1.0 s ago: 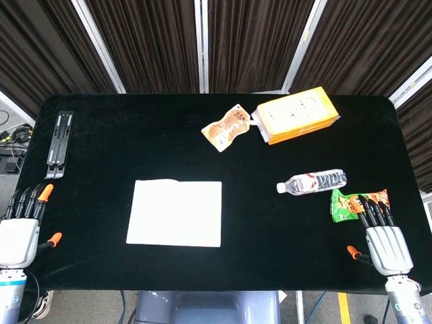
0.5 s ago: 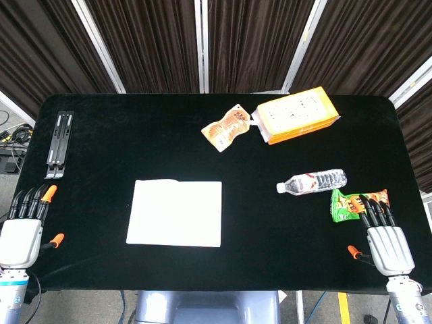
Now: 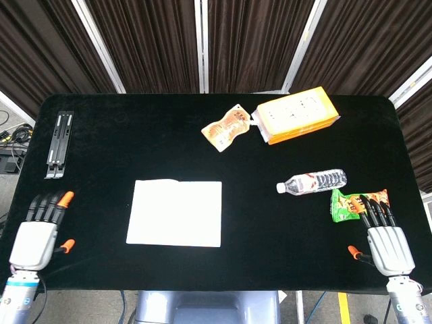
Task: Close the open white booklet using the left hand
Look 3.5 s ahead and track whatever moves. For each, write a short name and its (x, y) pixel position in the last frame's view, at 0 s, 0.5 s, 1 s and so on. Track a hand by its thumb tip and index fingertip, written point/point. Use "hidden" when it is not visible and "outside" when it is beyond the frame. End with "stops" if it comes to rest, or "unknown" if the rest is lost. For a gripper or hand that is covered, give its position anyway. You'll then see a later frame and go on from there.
white booklet: (176, 213) (176, 213) (176, 212) (176, 212) (177, 209) (185, 209) (192, 211) (194, 212)
left hand: (73, 240)/(72, 192) (111, 248)/(121, 204) (134, 245)/(147, 207) (141, 241)/(154, 206) (145, 235)/(158, 200) (160, 222)/(173, 192) (154, 220)/(168, 188) (113, 227)/(119, 186)

